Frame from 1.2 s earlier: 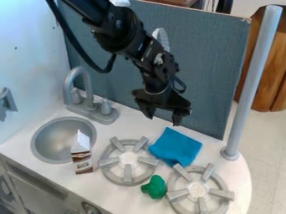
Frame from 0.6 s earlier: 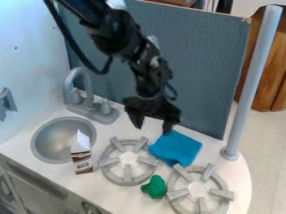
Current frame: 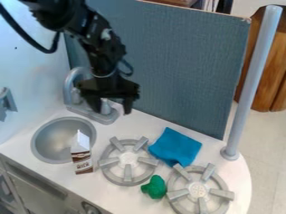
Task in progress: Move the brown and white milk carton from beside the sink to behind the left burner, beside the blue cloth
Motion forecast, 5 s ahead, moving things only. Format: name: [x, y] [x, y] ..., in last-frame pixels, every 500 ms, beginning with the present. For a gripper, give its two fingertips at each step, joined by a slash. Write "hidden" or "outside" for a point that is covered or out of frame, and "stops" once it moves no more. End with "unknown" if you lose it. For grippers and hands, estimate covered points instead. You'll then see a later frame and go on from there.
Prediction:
brown and white milk carton: [82, 154] [82, 154] [82, 154] [82, 154] [82, 154] [81, 154] [79, 155] [77, 155] [83, 144] [90, 129] [102, 102]
black robot gripper: [97, 112]/[127, 113] [66, 119]/[97, 119] [52, 129]/[81, 129] [49, 135]/[77, 133] [53, 137]/[80, 134] [56, 140]/[84, 135] [59, 145]/[86, 141] [62, 150]/[88, 148] [68, 138]/[93, 137] [75, 123]/[100, 122] [88, 95]/[112, 94]

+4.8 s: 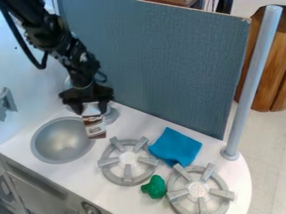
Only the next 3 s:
brown and white milk carton: [94, 120] [122, 105] [140, 110] [139, 113] [144, 118] [142, 120] [142, 120]
black robot gripper: [80, 114]/[103, 113] [109, 99]/[130, 99] [129, 103]/[148, 105] [126, 106]/[146, 110] [125, 112]/[146, 116] [124, 116]/[145, 120] [125, 115]/[146, 119]

